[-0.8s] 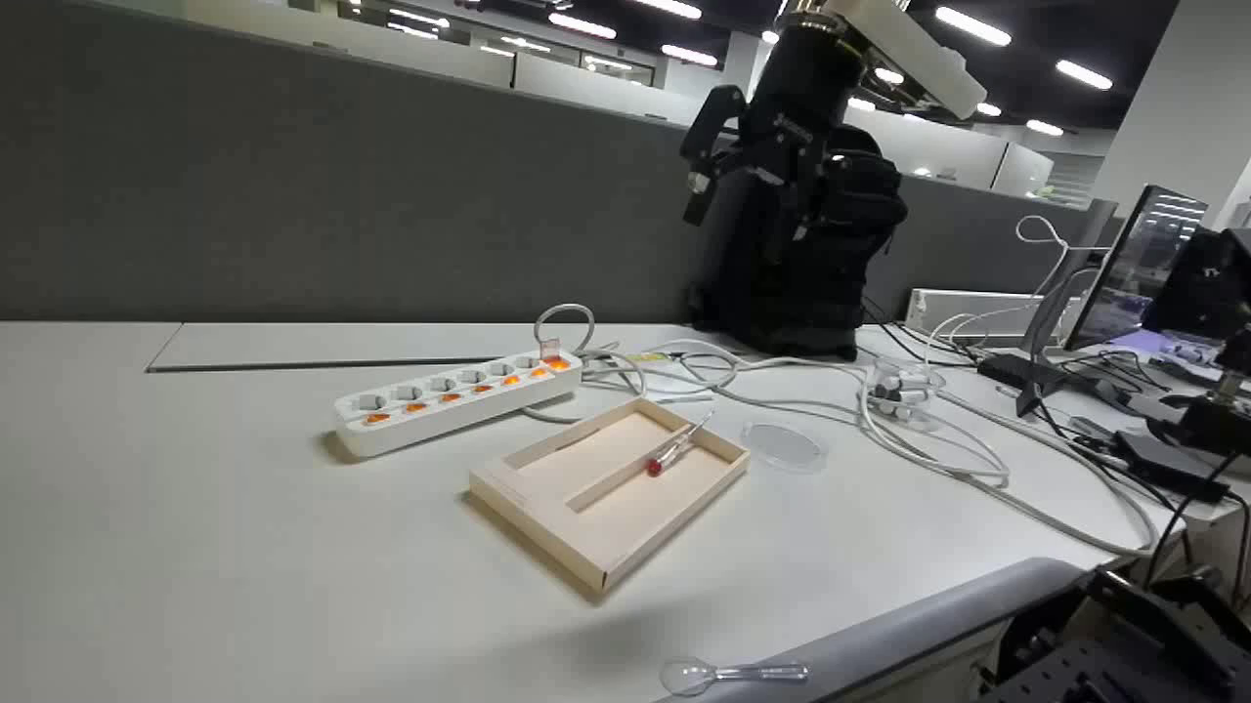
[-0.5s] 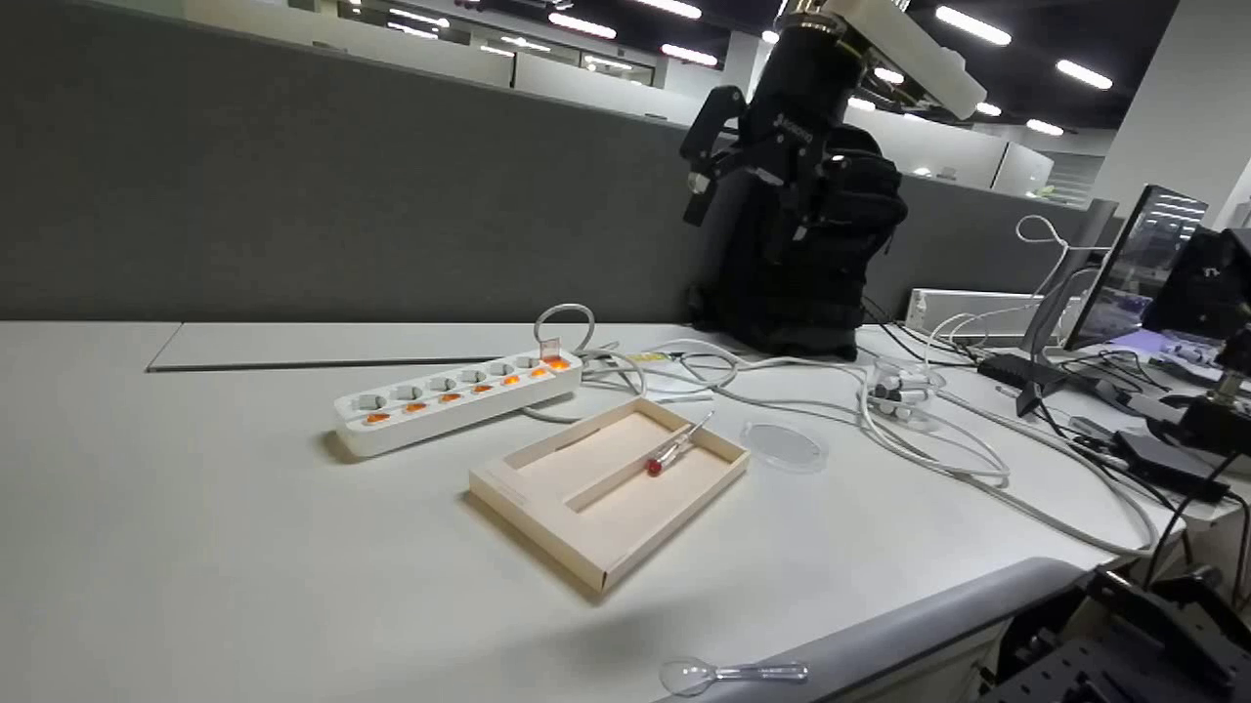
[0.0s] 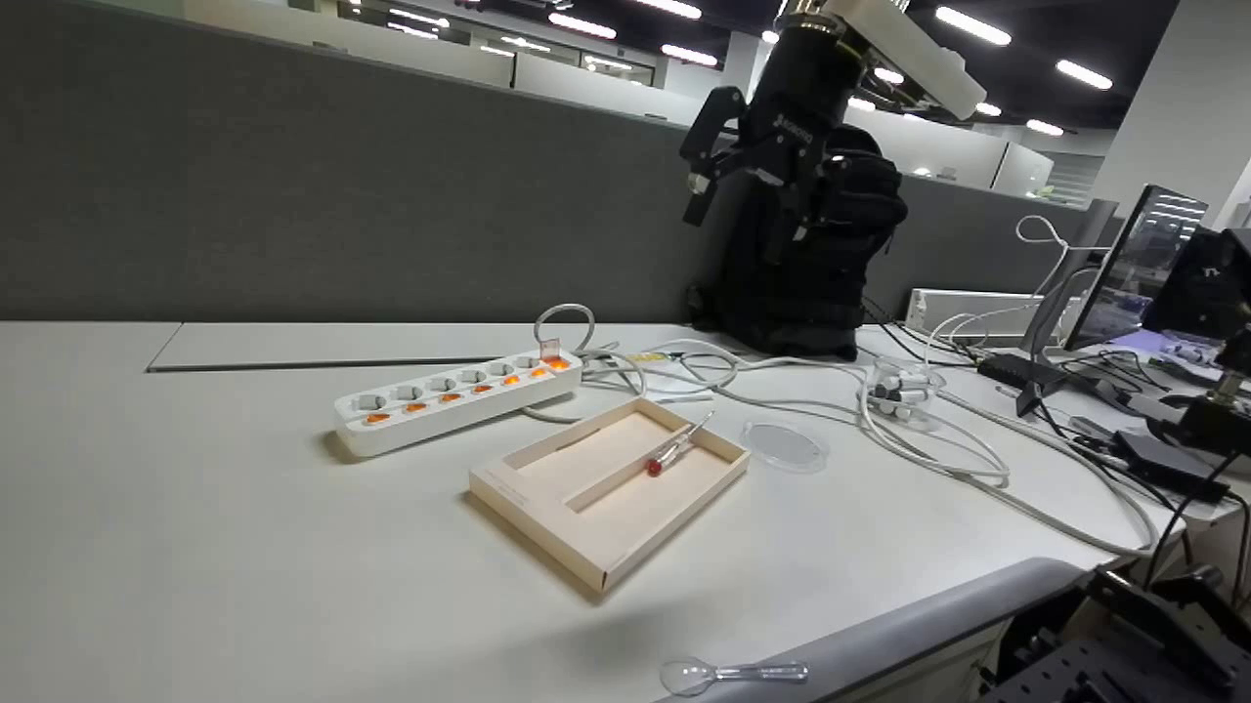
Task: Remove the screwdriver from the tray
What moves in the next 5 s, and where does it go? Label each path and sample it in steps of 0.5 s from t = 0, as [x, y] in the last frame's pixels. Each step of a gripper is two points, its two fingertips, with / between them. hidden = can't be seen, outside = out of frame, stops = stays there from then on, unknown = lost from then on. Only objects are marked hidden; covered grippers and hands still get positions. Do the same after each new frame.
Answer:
clear screwdriver with red cap: [678, 445] [678, 445] [678, 445] [678, 445] [678, 445] [678, 445] [678, 445] [678, 443] [683, 440] [694, 436] [746, 405]
gripper: [768, 258]/[696, 225] [777, 278]/[707, 254] [780, 349]/[708, 338] [777, 380]/[704, 369] [787, 381]/[715, 370] [782, 392]/[714, 380] [756, 411]/[692, 399] [728, 420]/[678, 410] [698, 415]/[677, 409] [705, 409]/[694, 406] [764, 360]/[753, 355]

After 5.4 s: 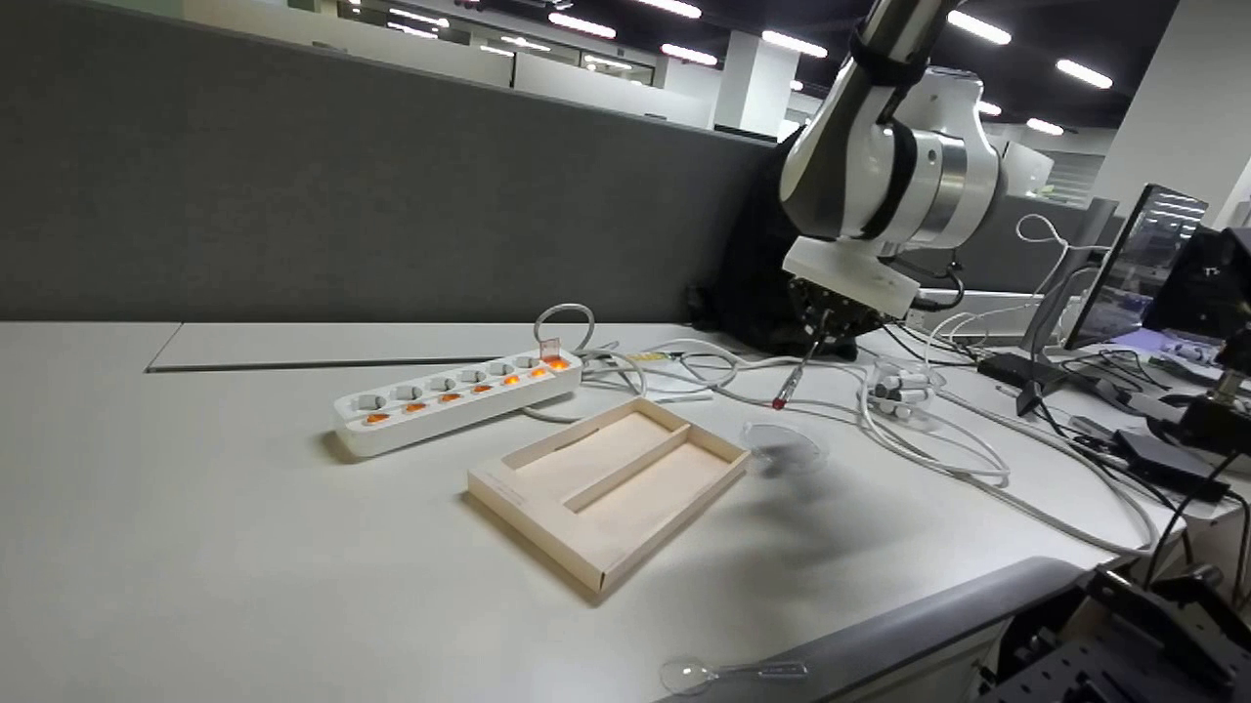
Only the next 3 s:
clear screwdriver with red cap: [796, 375] [792, 393] [796, 415] [801, 430] [794, 436] stops
gripper: [819, 350]/[809, 345] [816, 374]/[806, 368] [833, 399]/[823, 393] [834, 416]/[825, 410] [828, 424]/[819, 418] [828, 428]/[814, 417] [840, 434]/[803, 407]

